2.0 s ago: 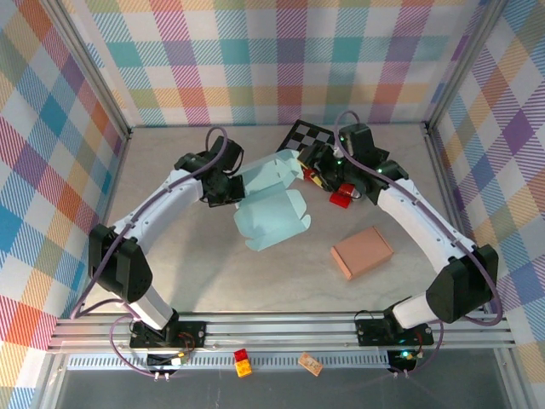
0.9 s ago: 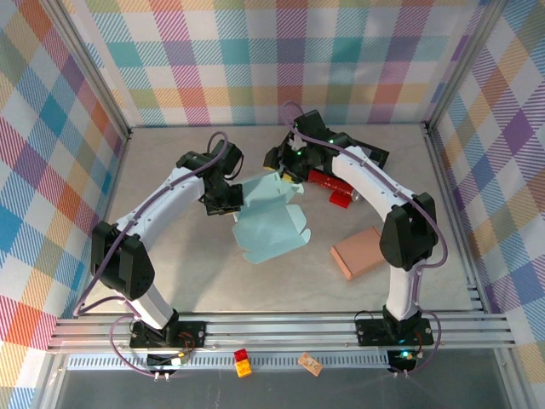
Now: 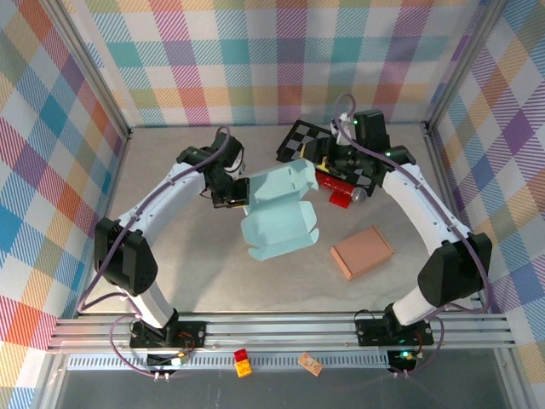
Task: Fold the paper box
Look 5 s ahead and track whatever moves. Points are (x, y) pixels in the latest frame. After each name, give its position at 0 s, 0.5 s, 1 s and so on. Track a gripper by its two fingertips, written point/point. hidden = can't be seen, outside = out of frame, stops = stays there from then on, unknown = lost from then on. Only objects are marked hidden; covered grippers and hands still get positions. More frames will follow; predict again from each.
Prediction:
light blue paper box: (280, 210) (290, 187) (290, 186) (288, 187) (287, 189) (286, 191) (286, 193) stops
robot's left gripper: (243, 204)/(244, 204) (260, 188)/(260, 188) (263, 189)/(264, 189) (263, 189)/(264, 189) (263, 191)/(263, 190) (263, 191)/(263, 190) (262, 191)/(263, 191) (261, 192)/(262, 192) (260, 194)/(260, 194) stops
robot's right gripper: (303, 155)/(314, 161) (335, 140)/(339, 146) (330, 143)/(332, 148) (320, 149)/(321, 154) (313, 151)/(315, 155) (307, 158)/(311, 160) (304, 161)/(310, 162) (299, 162)/(306, 161) (298, 165)/(305, 163) stops

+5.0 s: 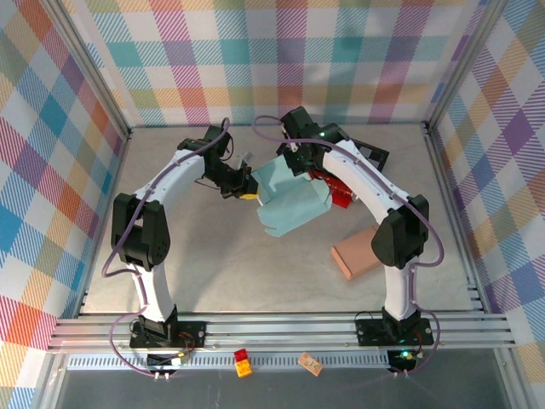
light blue paper box: (290, 194) (290, 193) (289, 193) (289, 193) (289, 193) (288, 194) (288, 203) (284, 236) (282, 231) stops
robot's left gripper: (258, 196)/(259, 196) (259, 196)/(259, 196) (259, 196)/(260, 196) (260, 194)/(261, 194) (261, 192)/(262, 192) (261, 192)/(262, 192) (259, 199)/(260, 199) (257, 228)/(257, 228) (256, 222)/(259, 222) stops
robot's right gripper: (298, 164)/(302, 163) (302, 162)/(303, 162) (301, 159)/(305, 157) (303, 156)/(304, 155) (301, 154)/(303, 153) (296, 157)/(305, 153) (302, 169)/(304, 168) (301, 205)/(303, 204) stops

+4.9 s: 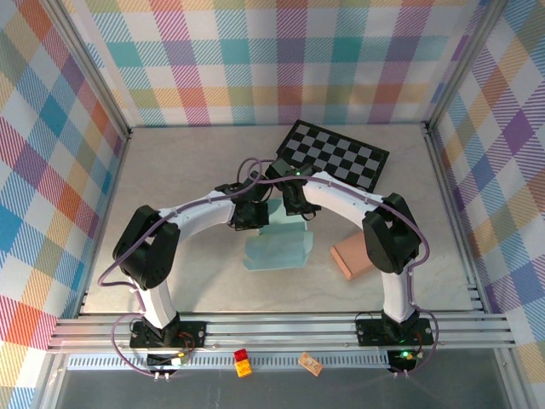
robot's right gripper: (303, 208)/(305, 207) (303, 208)/(305, 208) (300, 210)/(302, 210) (300, 213)/(302, 213) (299, 214)/(301, 214) (299, 214)/(301, 214) (299, 215)/(300, 214) (299, 215)/(300, 214) (296, 216)/(298, 216) stops

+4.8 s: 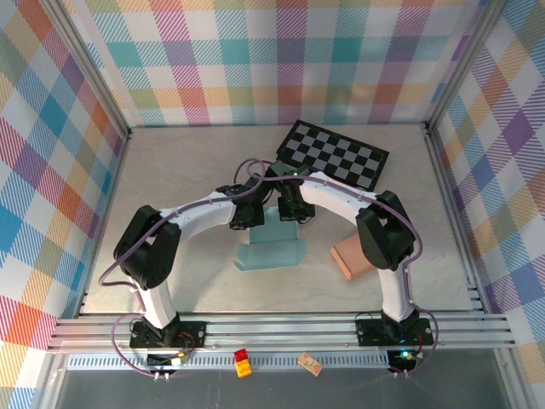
light blue paper box: (272, 238) (272, 237) (272, 237) (271, 237) (271, 237) (270, 237) (269, 236) (268, 237) (269, 228) (270, 217) (269, 215)
robot's left gripper: (247, 219)/(248, 219) (248, 220)/(249, 220) (248, 225)/(249, 225) (238, 225)/(250, 224) (238, 222)/(251, 220) (247, 220)/(248, 220) (243, 221)/(244, 221) (235, 221)/(248, 221) (239, 206)/(254, 203) (201, 210)/(208, 206) (234, 221)/(238, 215)
robot's right gripper: (295, 217)/(296, 217) (295, 219)/(296, 218) (295, 219)/(296, 219) (295, 220)/(297, 220) (295, 220)/(297, 220) (294, 219)/(296, 219) (290, 222)/(292, 222) (292, 223)/(294, 223) (293, 227)/(294, 227) (299, 229)/(300, 230) (288, 238)/(290, 240)

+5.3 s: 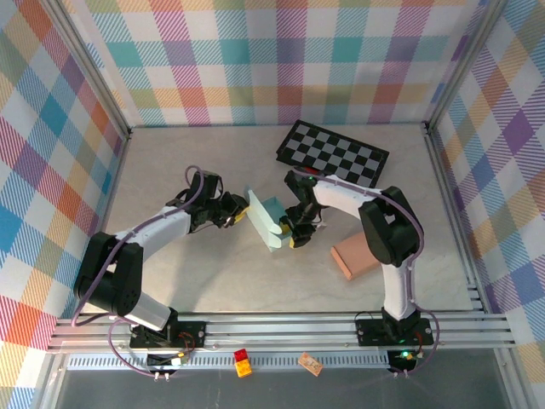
light blue paper box: (270, 219) (272, 220) (273, 220) (275, 219) (278, 215) (278, 213) (282, 213) (285, 215) stops
robot's left gripper: (244, 214)/(248, 208) (245, 212)/(249, 206) (246, 212)/(249, 206) (246, 211)/(251, 205) (231, 207)/(239, 199) (213, 223)/(223, 216) (225, 225)/(236, 223) (240, 216)/(254, 220) (249, 210)/(258, 214) (253, 209)/(258, 211) (257, 210)/(257, 210)
robot's right gripper: (285, 235)/(291, 245) (276, 194)/(292, 208) (258, 202)/(270, 202) (258, 206)/(261, 206) (261, 200)/(261, 200) (272, 188)/(273, 188) (278, 185)/(278, 186) stops

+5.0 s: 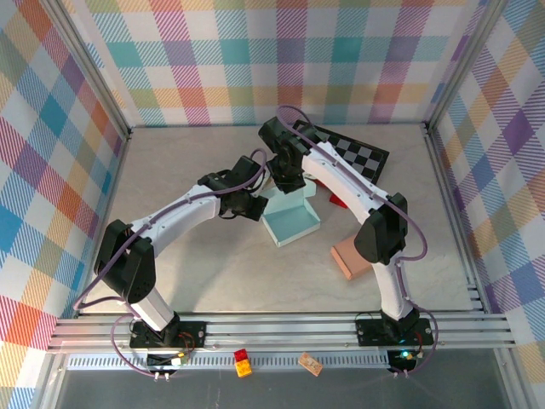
light blue paper box: (288, 213) (283, 215) (274, 216) (271, 216) (272, 216) (272, 214) (269, 205) (266, 196) stops
robot's left gripper: (257, 210)/(257, 210) (251, 207)/(251, 207) (238, 208)/(239, 208) (239, 205)/(239, 205) (240, 204)/(240, 204) (241, 203)/(241, 203) (242, 193)/(242, 193) (242, 187)/(242, 187) (245, 184)/(245, 184) (245, 189)/(245, 189) (246, 195)/(246, 195)
robot's right gripper: (281, 184)/(281, 185) (278, 161)/(297, 175) (297, 176)/(314, 172) (296, 198)/(308, 192) (299, 198)/(306, 195) (299, 194)/(300, 194) (295, 187)/(295, 187) (288, 182)/(289, 182) (287, 178)/(288, 178) (287, 185)/(288, 185) (282, 192)/(293, 193)

